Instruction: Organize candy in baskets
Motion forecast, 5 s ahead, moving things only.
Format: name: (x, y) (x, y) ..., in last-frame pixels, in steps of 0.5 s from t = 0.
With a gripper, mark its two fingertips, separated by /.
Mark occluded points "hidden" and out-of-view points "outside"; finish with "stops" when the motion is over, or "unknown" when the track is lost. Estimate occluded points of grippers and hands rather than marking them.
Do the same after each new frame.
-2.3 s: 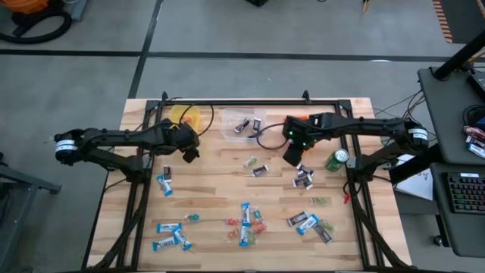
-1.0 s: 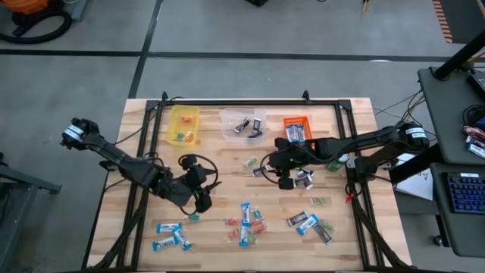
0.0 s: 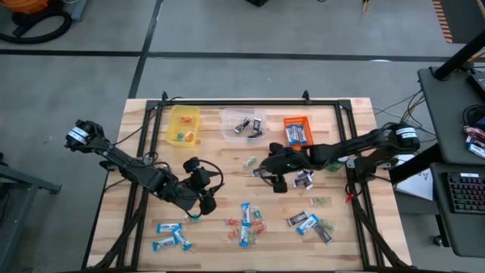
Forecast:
dark-wrapped mini chocolate bar: (260, 171) (260, 171) (258, 171) (255, 161) (250, 146) (245, 132) stops
robot's right gripper: (261, 177)/(261, 166) (261, 176)/(260, 166) (261, 174)/(261, 169) (260, 174)/(260, 173) (248, 148)/(248, 147) (246, 129)/(246, 127) (243, 136)/(244, 130) (248, 169)/(248, 164) (255, 168)/(254, 163) stops

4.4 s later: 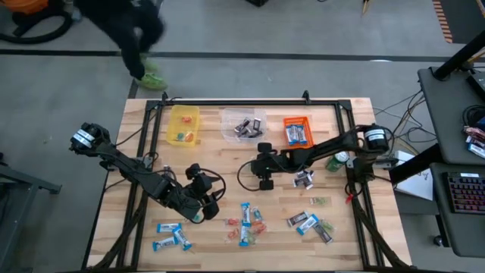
light green wrapped candy: (251, 162) (251, 162) (251, 162) (251, 162) (251, 162) (249, 162) (248, 169) (245, 182) (245, 187) (243, 188) hidden
robot's left gripper: (221, 180)/(225, 188) (221, 179)/(225, 188) (222, 180)/(226, 189) (228, 186)/(231, 194) (228, 186)/(231, 194) (228, 186)/(232, 194) (230, 187)/(233, 196) (235, 186)/(237, 194) (239, 184)/(241, 193) (241, 190)/(241, 190) (226, 174)/(226, 174)
robot's right gripper: (253, 169)/(252, 163) (252, 168)/(252, 164) (251, 169)/(251, 169) (250, 170)/(250, 170) (252, 171)/(253, 162) (251, 169)/(252, 164) (247, 173)/(247, 173) (245, 184)/(245, 184) (245, 189)/(245, 189) (244, 190)/(244, 188) (246, 182)/(245, 176)

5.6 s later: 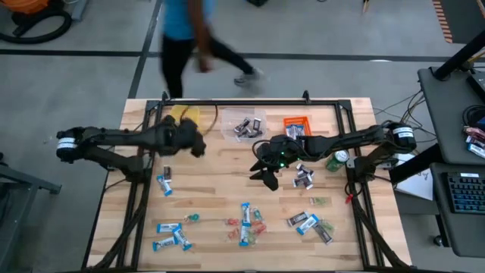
robot's left gripper: (190, 129)/(190, 129) (181, 124)/(181, 124) (180, 124)/(182, 125) (181, 124)/(183, 126) (201, 134)/(203, 137) (221, 168)/(222, 171) (228, 180)/(228, 184) (228, 180)/(229, 184) (230, 181)/(231, 184) (233, 181)/(233, 185) (233, 186)/(234, 189)
robot's right gripper: (250, 178)/(250, 171) (252, 178)/(252, 172) (252, 178)/(252, 172) (255, 179)/(255, 173) (266, 186)/(267, 180) (283, 197)/(285, 191) (303, 186)/(303, 179) (302, 184)/(302, 177) (300, 185)/(299, 177) (299, 182)/(299, 181) (274, 179)/(274, 179)

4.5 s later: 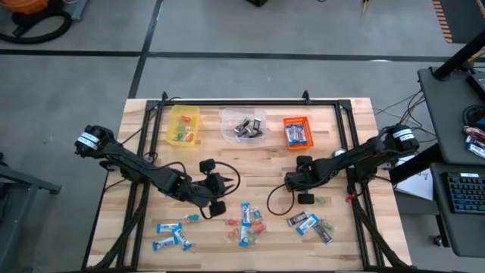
dark-wrapped mini chocolate bar: hidden hidden hidden (243, 126) (239, 130) (234, 134) stops
robot's left gripper: (233, 181)/(233, 185) (233, 186)/(234, 189) (219, 186)/(221, 190) (196, 175)/(198, 178) (194, 175)/(196, 177) (182, 168)/(188, 171) (170, 171)/(176, 173) (164, 170)/(170, 172) (166, 171)/(169, 172) (178, 168)/(178, 168) (220, 181)/(220, 181)
robot's right gripper: (299, 182)/(299, 181) (274, 179)/(274, 179) (254, 131)/(254, 131) (249, 121)/(249, 120) (247, 124)/(252, 118) (246, 133)/(251, 126) (247, 139)/(251, 130) (247, 141)/(251, 132) (246, 142)/(250, 134) (245, 147)/(249, 138) (240, 177)/(240, 167)

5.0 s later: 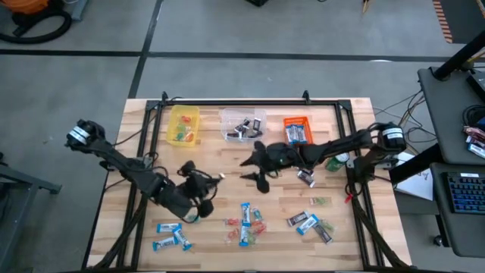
dark-wrapped mini chocolate bar: (220, 178) (233, 191) (237, 192) (236, 191) (235, 172) (239, 141) (249, 124) (252, 129) stops
robot's left gripper: (220, 181)/(220, 181) (233, 194)/(233, 194) (239, 194)/(239, 194) (238, 191)/(238, 192) (234, 181)/(236, 186) (226, 174)/(229, 178) (227, 180)/(229, 185) (221, 203)/(222, 207) (197, 209)/(198, 214) (190, 214)/(191, 225) (190, 214)/(191, 223)
robot's right gripper: (240, 177)/(240, 167) (236, 195)/(234, 183) (235, 194)/(233, 186) (234, 191)/(234, 190) (233, 177)/(233, 177) (239, 130)/(239, 129) (245, 120)/(246, 117) (242, 131)/(245, 125) (245, 162)/(246, 155) (255, 181)/(255, 174) (260, 194)/(260, 186)

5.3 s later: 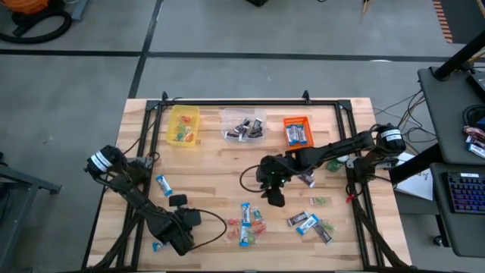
robot's left gripper: (190, 216)/(190, 219) (200, 191)/(200, 192) (195, 146)/(195, 147) (189, 128)/(190, 129) (180, 119)/(181, 120) (177, 116)/(181, 120) (197, 129)/(201, 134) (222, 159)/(224, 167) (225, 166)/(227, 174) (228, 167)/(230, 175) (232, 167)/(234, 175)
robot's right gripper: (262, 197)/(261, 189) (267, 205)/(266, 197) (272, 214)/(270, 206) (272, 215)/(270, 207) (272, 214)/(270, 206) (273, 211)/(272, 203) (296, 193)/(299, 186) (306, 179)/(309, 173) (306, 179)/(309, 172) (303, 181)/(307, 175) (300, 182)/(303, 178)

